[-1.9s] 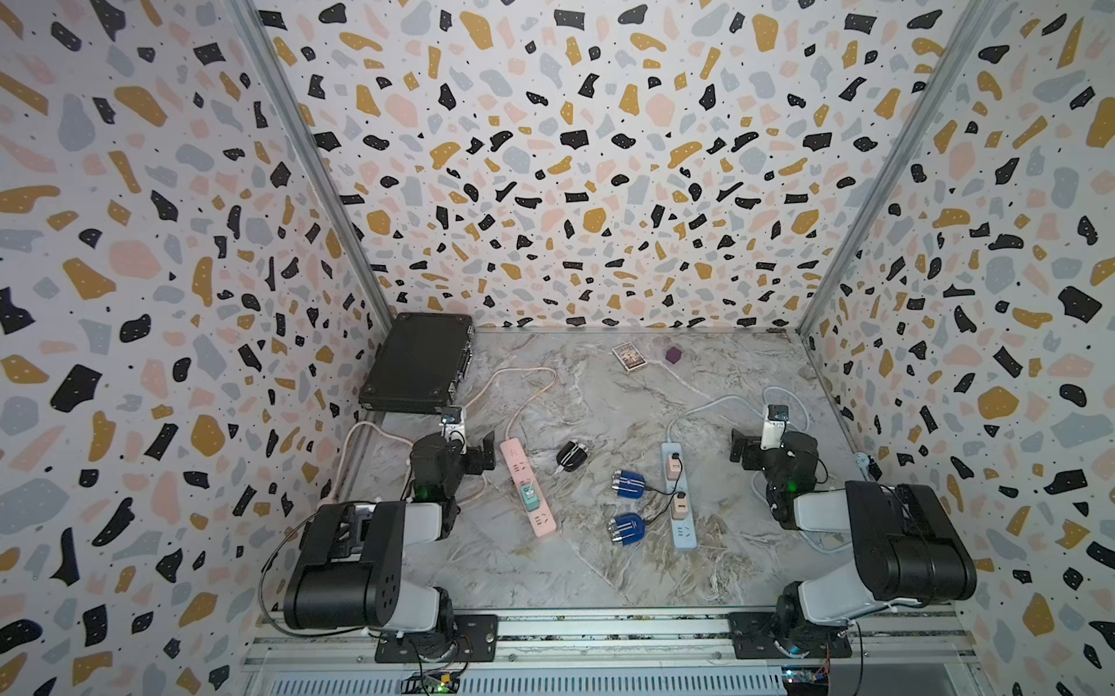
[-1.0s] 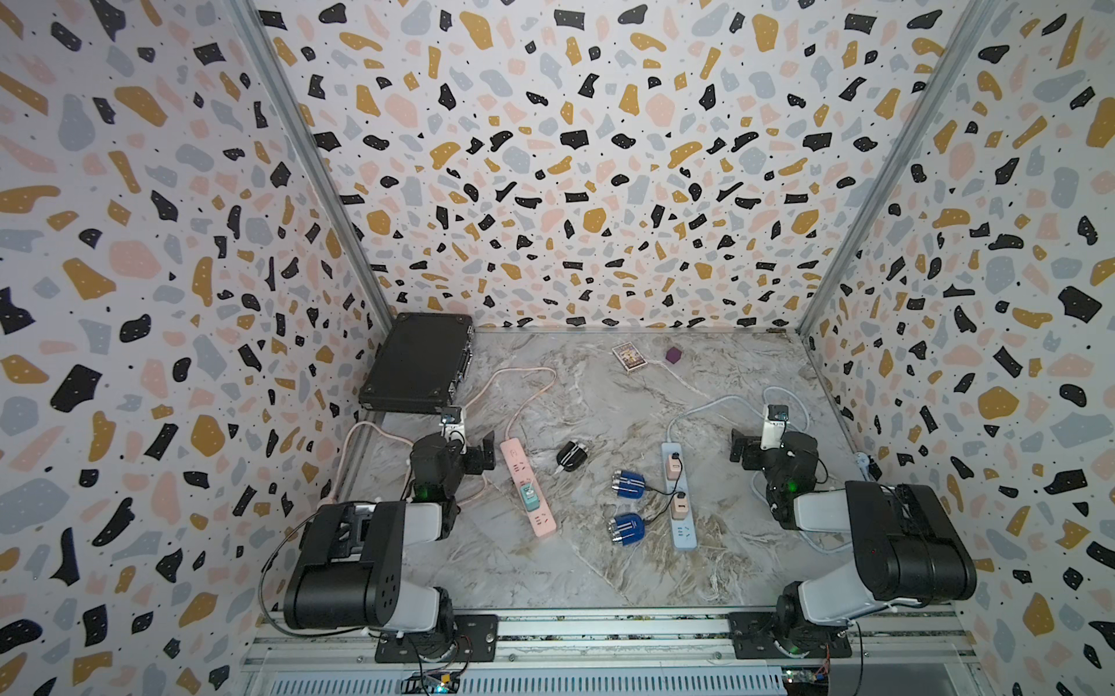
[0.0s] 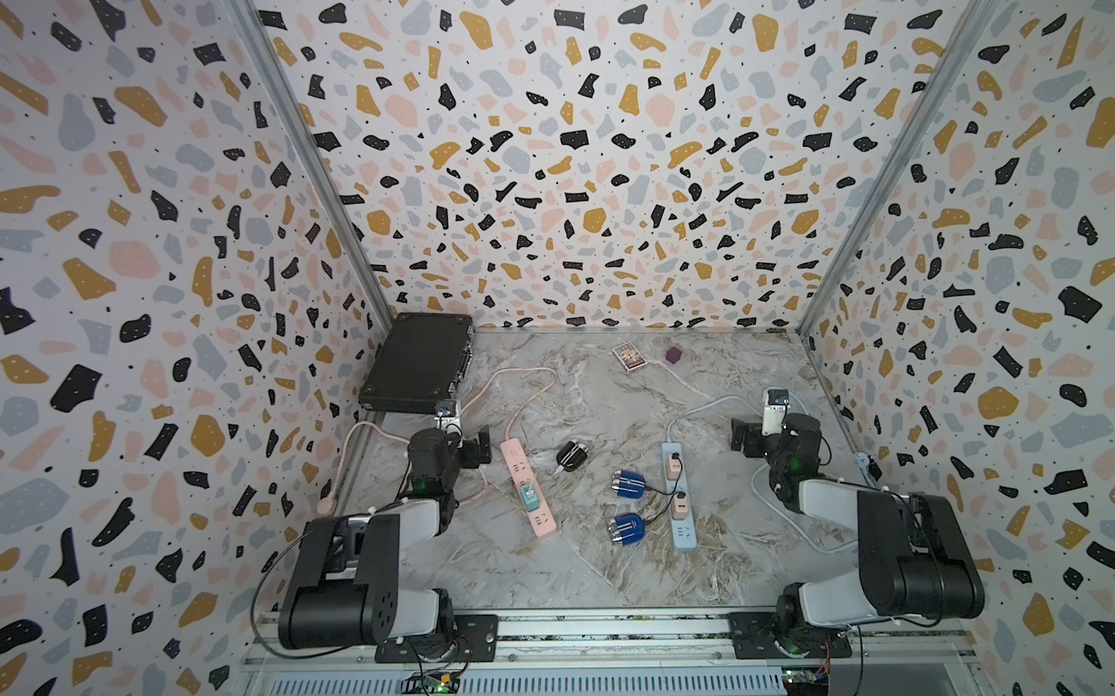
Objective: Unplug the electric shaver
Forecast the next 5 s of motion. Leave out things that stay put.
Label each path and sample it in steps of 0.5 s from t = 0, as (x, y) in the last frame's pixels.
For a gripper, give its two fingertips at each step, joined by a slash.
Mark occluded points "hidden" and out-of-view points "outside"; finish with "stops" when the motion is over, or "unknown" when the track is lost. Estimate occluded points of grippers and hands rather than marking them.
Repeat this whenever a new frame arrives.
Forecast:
robot's left gripper: (444, 429)/(487, 429) (441, 409)/(485, 403) (451, 430)/(492, 417) (449, 435)/(490, 421) (447, 437)/(489, 423) (445, 438)/(488, 424) (446, 440)/(488, 426) (447, 440)/(489, 426) (449, 440)/(491, 426) (450, 440)/(492, 426) (465, 434)/(504, 423)
robot's right gripper: (734, 422)/(776, 422) (668, 362)/(707, 344) (603, 470)/(608, 425) (576, 487)/(565, 444) (563, 483)/(551, 442) (567, 476)/(561, 434) (559, 474)/(554, 433) (564, 476)/(559, 436) (567, 471)/(563, 436) (568, 468)/(566, 444) (580, 468)/(582, 444)

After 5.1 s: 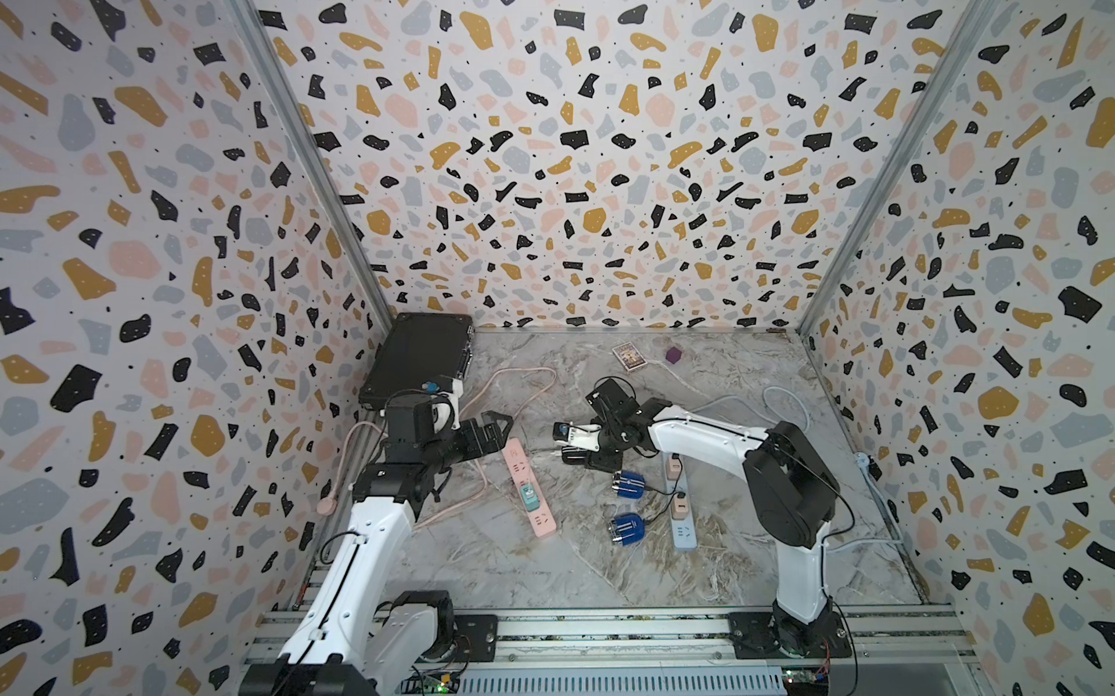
robot's left gripper: (474, 431)/(511, 420) (505, 446)/(534, 434) (522, 466)/(547, 449) (548, 459)/(574, 444) (499, 436)/(529, 421) (546, 467)/(571, 449) (555, 455)/(578, 437) (548, 460)/(569, 442) (548, 457)/(567, 442) (551, 452)/(566, 439) (554, 448)/(562, 440)
robot's right gripper: (585, 467)/(588, 442) (594, 470)/(600, 444) (587, 458)/(599, 432) (598, 465)/(612, 440) (598, 469)/(611, 444) (596, 468)/(609, 444) (592, 474)/(605, 448) (593, 466)/(608, 439) (589, 474)/(603, 446) stops

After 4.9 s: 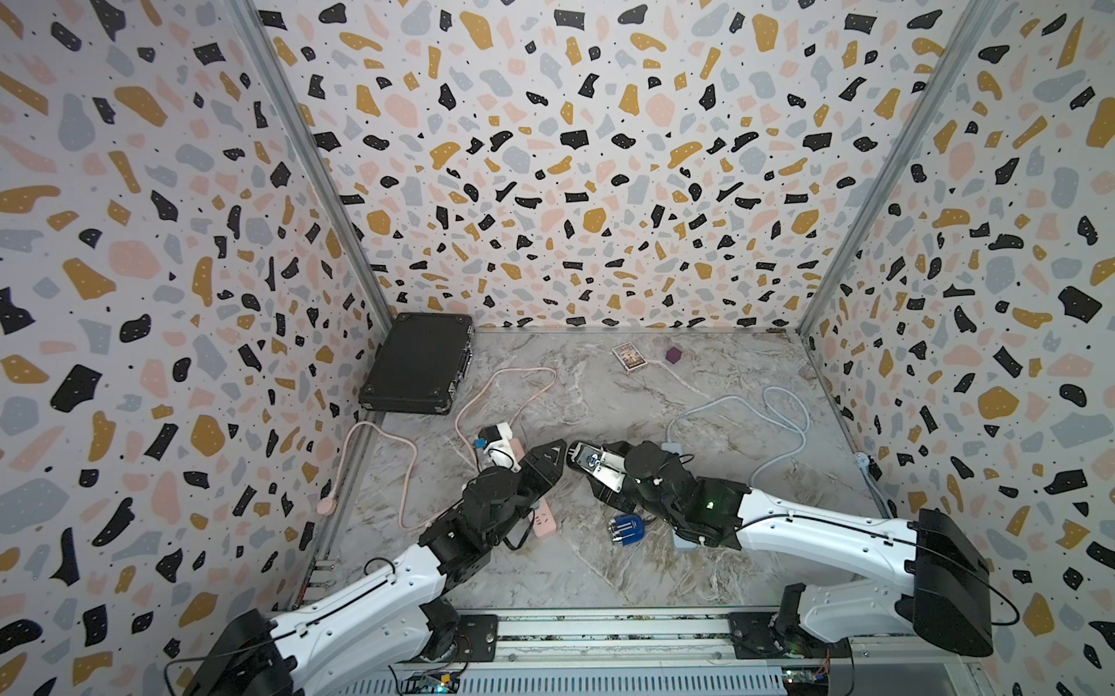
black electric shaver: (580, 456) (580, 456) (578, 458) (578, 459) (577, 459) (576, 462) (572, 470) (587, 484) (598, 491) (585, 477) (582, 462)
robot's left gripper: (555, 450)/(563, 442) (553, 448)/(562, 440) (556, 447)/(562, 440) (558, 446)/(563, 440) (561, 442)/(562, 441) (556, 446)/(557, 445) (552, 452)/(553, 451) (545, 457)/(547, 457) (521, 443)/(522, 442) (531, 444)/(532, 443) (521, 452)/(522, 451)
robot's right gripper: (589, 475)/(604, 447) (588, 476)/(603, 448) (588, 477)/(602, 449) (586, 478)/(600, 450) (585, 476)/(599, 449) (582, 481)/(597, 453) (579, 487)/(594, 459) (575, 493)/(590, 466) (613, 515)/(627, 489) (590, 487)/(602, 462) (588, 480)/(601, 457)

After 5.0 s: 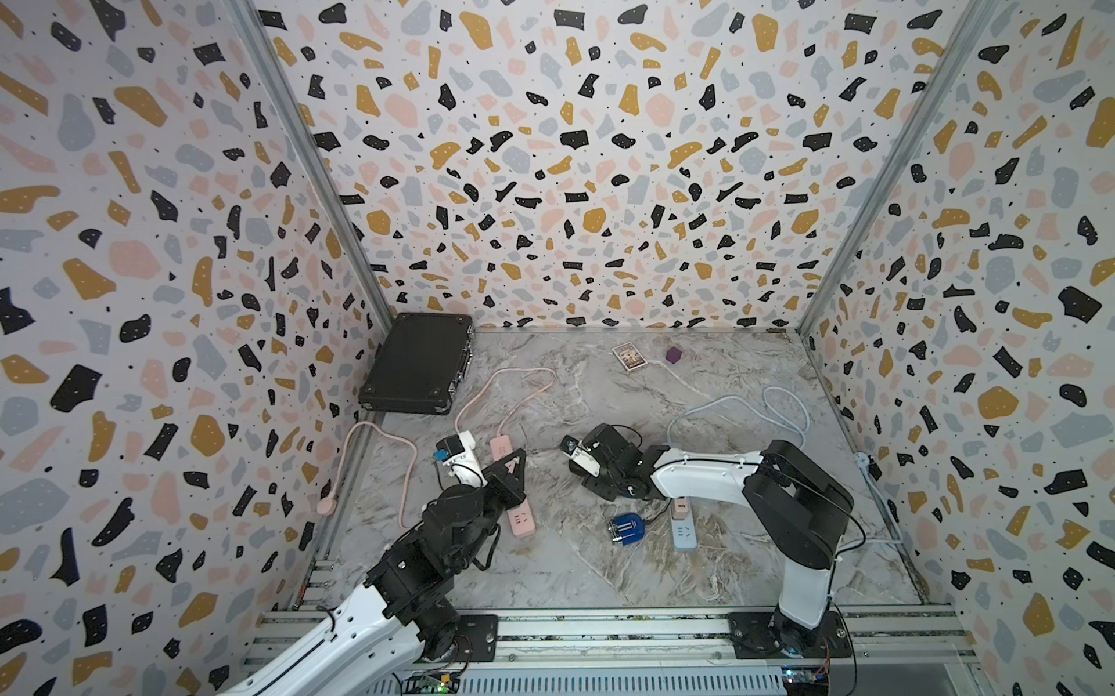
pink power strip: (512, 485) (513, 485) (514, 485) (514, 485) (514, 485) (514, 485) (514, 485) (514, 485) (514, 485) (514, 482) (537, 487)
robot's left gripper: (521, 452)/(522, 451) (524, 454)/(525, 454) (530, 460)/(531, 459) (541, 466)/(545, 464) (559, 484)/(574, 477) (515, 422)/(560, 422) (445, 423)/(490, 408) stops
robot's right gripper: (589, 480)/(601, 458) (584, 470)/(597, 449) (584, 470)/(598, 448) (593, 484)/(609, 459) (609, 463)/(632, 436) (582, 476)/(602, 451) (520, 506)/(543, 478) (506, 521)/(528, 496) (498, 514)/(516, 495) (514, 503)/(524, 493) (542, 509)/(550, 498)

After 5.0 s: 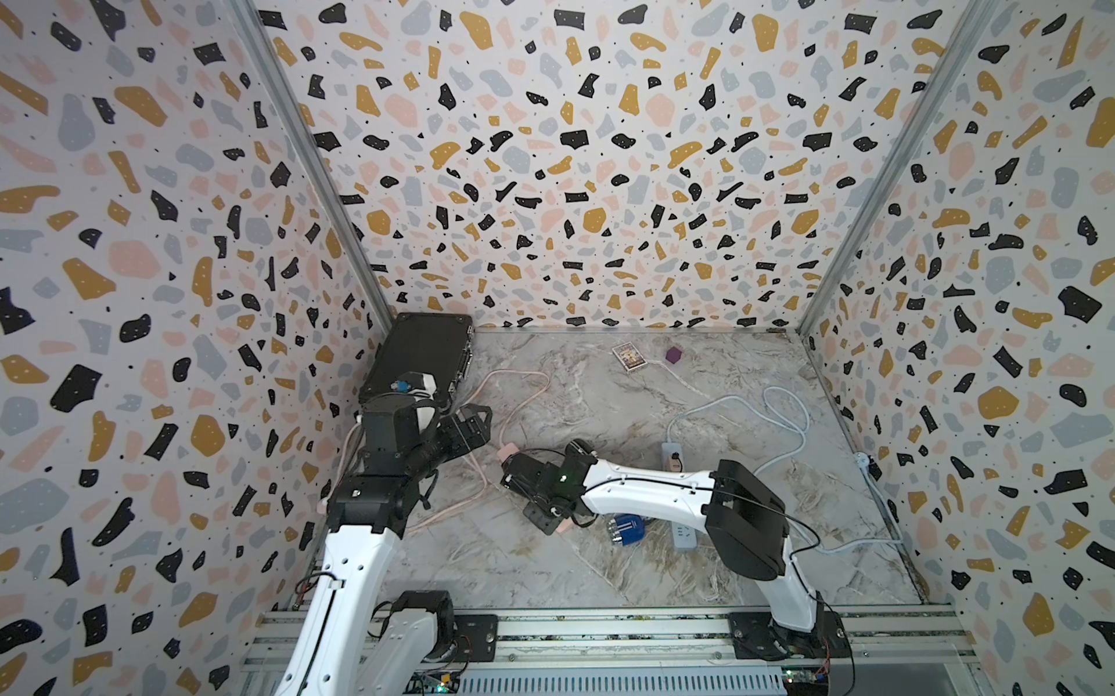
pink power strip: (537, 487) (544, 491) (545, 498) (546, 506) stops
robot's left gripper: (450, 427)/(489, 411) (508, 440)/(512, 437) (533, 469)/(534, 468) (542, 453)/(547, 450) (513, 464)/(528, 462) (529, 473)/(541, 472) (535, 476)/(542, 475) (542, 471)/(542, 471) stops

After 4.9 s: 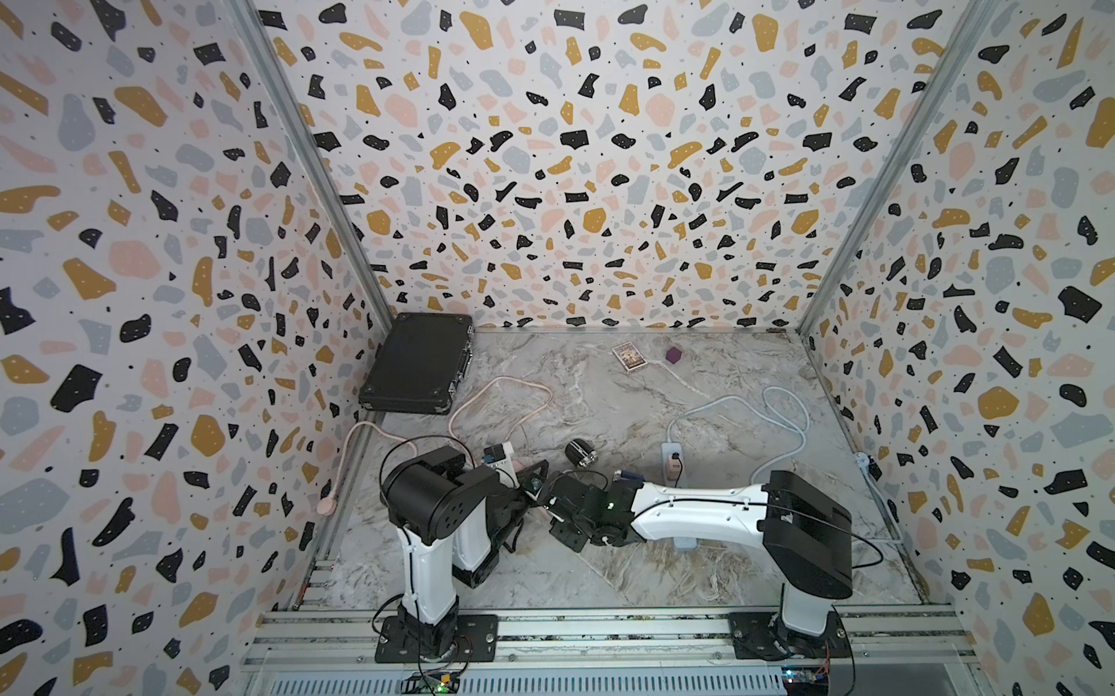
teal charger plug: hidden (557, 506) (557, 506) hidden hidden hidden hidden (569, 472) (555, 448) (549, 453) (546, 452)
robot's left gripper: (545, 472)/(546, 472) (547, 472)/(547, 472) (547, 472)/(547, 472) (547, 472)/(548, 472) (550, 475)/(550, 475) (550, 476)/(550, 476) (550, 477)/(550, 477) (544, 470)/(544, 470) (512, 461)/(515, 461) (506, 466)/(511, 466) (503, 468)/(513, 469)
robot's right gripper: (560, 517)/(567, 505) (563, 464)/(564, 463) (562, 474)/(577, 459) (551, 513)/(566, 493) (556, 512)/(564, 503) (559, 512)/(567, 501) (570, 494)/(579, 484) (565, 471)/(574, 462) (560, 467)/(568, 458) (556, 476)/(563, 468) (552, 472)/(564, 458)

